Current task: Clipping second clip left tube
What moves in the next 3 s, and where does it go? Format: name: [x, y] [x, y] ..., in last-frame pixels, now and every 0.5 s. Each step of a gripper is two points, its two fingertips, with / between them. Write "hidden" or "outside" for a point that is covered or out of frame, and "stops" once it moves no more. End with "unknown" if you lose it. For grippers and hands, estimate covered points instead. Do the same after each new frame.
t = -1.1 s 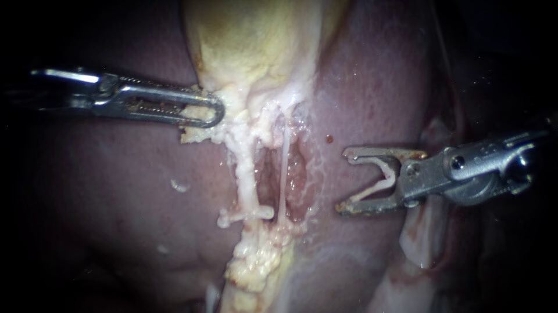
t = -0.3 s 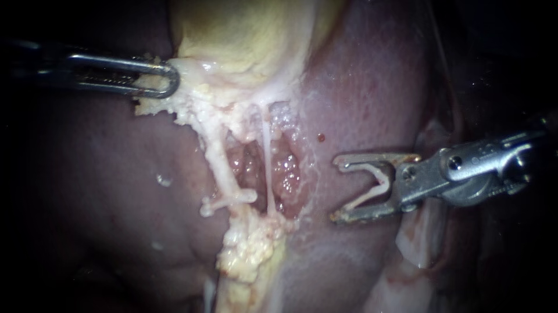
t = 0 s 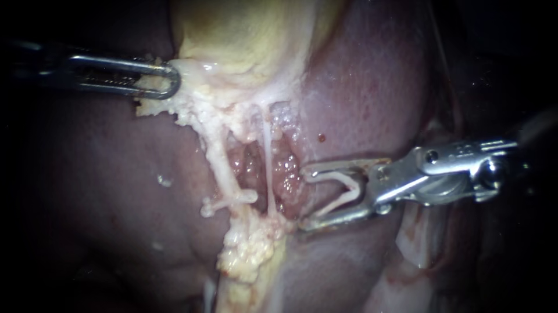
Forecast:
white surgical clip: [336, 192] [289, 193] [274, 190] [250, 194] [238, 215] [232, 231] [229, 232]
thick white duct with clip: [223, 172] [225, 174] [225, 174] [223, 174] [221, 181] [220, 186] [220, 187]
right gripper: [301, 170]/[297, 226] [258, 175]/[255, 224] [247, 172]/[245, 219] [216, 180]/[222, 226] [202, 200]/[211, 249] [196, 216]/[204, 260] [194, 225]/[199, 249]

